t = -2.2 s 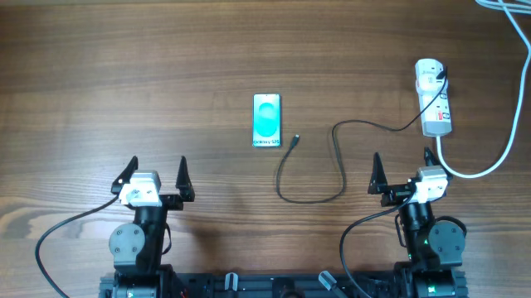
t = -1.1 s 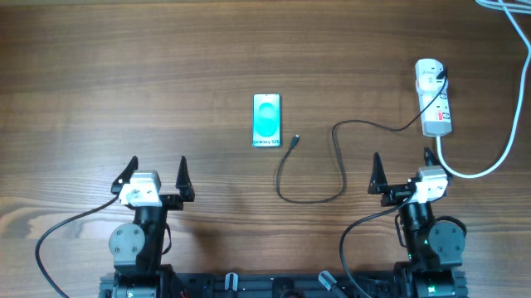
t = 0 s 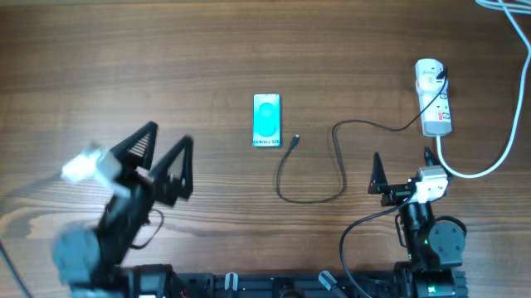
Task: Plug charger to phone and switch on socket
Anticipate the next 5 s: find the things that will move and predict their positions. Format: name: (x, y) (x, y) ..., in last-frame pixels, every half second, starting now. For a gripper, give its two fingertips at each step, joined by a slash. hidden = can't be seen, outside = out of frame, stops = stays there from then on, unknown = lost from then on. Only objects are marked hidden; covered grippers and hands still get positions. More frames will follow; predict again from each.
blue-screen Galaxy phone: (266, 120) (266, 120) (266, 120) (266, 120) (266, 120) (266, 120) (266, 120) (266, 120) (265, 116) (263, 105) (258, 90)
robot's left gripper: (154, 123)/(187, 138) (196, 115)/(232, 98) (219, 110)/(263, 106) (248, 117)/(286, 113) (247, 122)/(284, 120) (247, 121)/(284, 119) (250, 117)/(287, 114) (249, 123)/(285, 120) (248, 124)/(283, 121) (252, 126)/(277, 124) (248, 96)/(277, 87)

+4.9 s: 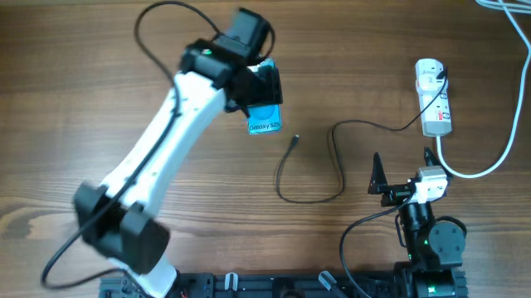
blue-screen Galaxy phone: (261, 97) (256, 76) (262, 72) (263, 68) (264, 63) (265, 58) (276, 60) (277, 60) (277, 60) (280, 61) (280, 70)
robot's left gripper: (248, 101)/(277, 96) (255, 86)/(264, 57) (261, 87)/(264, 51) (261, 84)/(264, 49) (259, 69)/(264, 33) (261, 72)/(267, 37) (271, 79)/(280, 46) (273, 79)/(282, 46) (273, 79)/(282, 46) (272, 86)/(284, 37) (274, 81)/(282, 41)
robot's right gripper: (377, 154)/(424, 148) (377, 154)/(424, 148) (377, 154)/(424, 148) (378, 153)/(425, 148) (354, 176)/(375, 155) (305, 142)/(327, 134) (264, 77)/(305, 75) (269, 73)/(291, 73) (273, 71)/(287, 71) (282, 71)/(283, 71) (283, 75)/(283, 77)

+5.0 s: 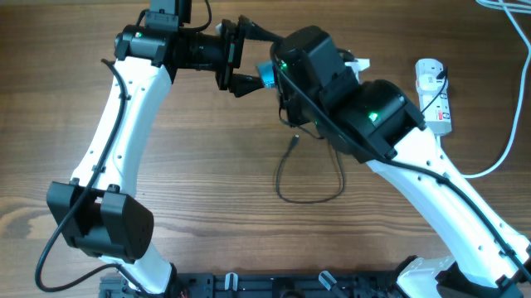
blue-screen Galaxy phone: (280, 70) (282, 65) (278, 62) (272, 59) (200, 96) (187, 103) (187, 103) (187, 102) (198, 89) (242, 40) (248, 46)
black charger cable: (338, 151) (338, 151) (338, 151) (338, 151) (338, 151) (338, 151) (338, 151) (338, 151) (337, 151) (327, 149) (326, 144)
robot's left gripper: (274, 81)/(282, 41) (275, 73)/(280, 47) (278, 63)/(279, 57) (273, 57)/(274, 56) (188, 89)/(189, 89) (177, 94)/(178, 93) (177, 94)/(178, 93) (177, 94)/(178, 93) (191, 76)/(192, 76) (244, 45)/(245, 44) (248, 53)/(249, 53)
robot's right gripper: (283, 75)/(283, 77) (289, 65)/(289, 67) (286, 66)/(285, 68) (286, 33)/(308, 80) (311, 127)/(340, 138) (289, 150)/(301, 155) (289, 146)/(300, 150) (292, 148)/(296, 149) (290, 148)/(290, 148) (249, 140)/(249, 140) (254, 121)/(254, 121)

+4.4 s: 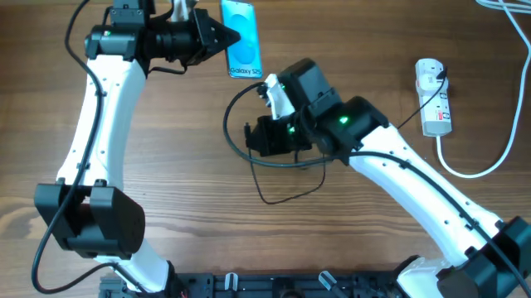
blue-screen Galaxy phone: (241, 39) (247, 45) (252, 51) (254, 53) (255, 53) (256, 53) (255, 53) (255, 53) (253, 52) (249, 55) (249, 76)
black charger cable: (327, 151) (326, 145) (326, 139) (325, 137) (324, 137) (324, 136) (324, 136) (324, 136) (325, 136) (324, 136) (323, 141)
robot's left gripper: (237, 38)/(238, 38) (247, 52)/(248, 52) (250, 53)/(250, 53) (250, 52)/(250, 52) (251, 52)/(252, 52) (251, 52)/(252, 52) (251, 52)/(252, 51) (251, 53)/(251, 52) (250, 52)/(250, 51) (248, 53)/(249, 53) (235, 76)/(236, 75)
robot's right gripper: (250, 143)/(250, 143) (251, 124)/(251, 124) (255, 117)/(255, 117) (254, 116)/(254, 116) (252, 115)/(252, 115) (252, 115)/(253, 115) (252, 113)/(253, 113) (253, 113)/(253, 113) (253, 111)/(253, 111) (249, 106)/(253, 105) (264, 124)/(306, 129)

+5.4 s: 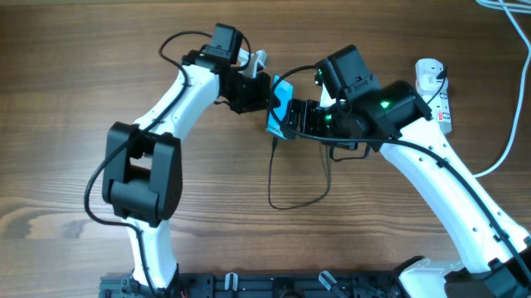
blue-screen Galaxy phone: (280, 108) (276, 113) (271, 118) stops
robot's left gripper: (279, 105)/(279, 105) (273, 111)/(277, 110) (253, 121)/(265, 119) (192, 70)/(233, 61) stops
robot's right gripper: (283, 127)/(325, 135) (283, 127)/(325, 135) (287, 133)/(329, 141) (380, 91)/(418, 116) (480, 82)/(511, 114) (476, 90)/(501, 123) (448, 96)/(473, 125) (446, 94)/(469, 123) (437, 102)/(460, 132) (469, 90)/(496, 127) (457, 114)/(498, 150)

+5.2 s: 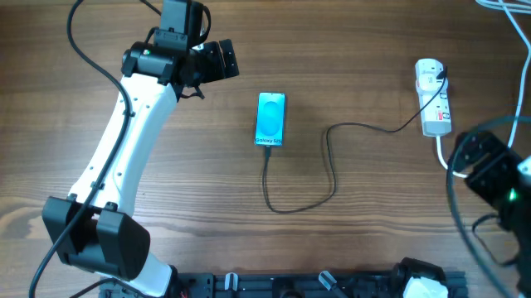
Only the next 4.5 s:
robot's left gripper: (190, 71)/(231, 62) (190, 71)/(231, 62) (190, 71)/(231, 62) (190, 71)/(231, 62) (190, 71)/(231, 62) (189, 71)/(231, 62) (189, 71)/(231, 62) (189, 71)/(231, 62) (189, 71)/(231, 62) (170, 100)/(215, 91)
robot's right gripper: (461, 136)/(506, 170) (435, 171)/(477, 204) (430, 181)/(475, 212) (414, 173)/(462, 188) (375, 155)/(418, 149) (364, 156)/(406, 144) (361, 159)/(401, 150) stops

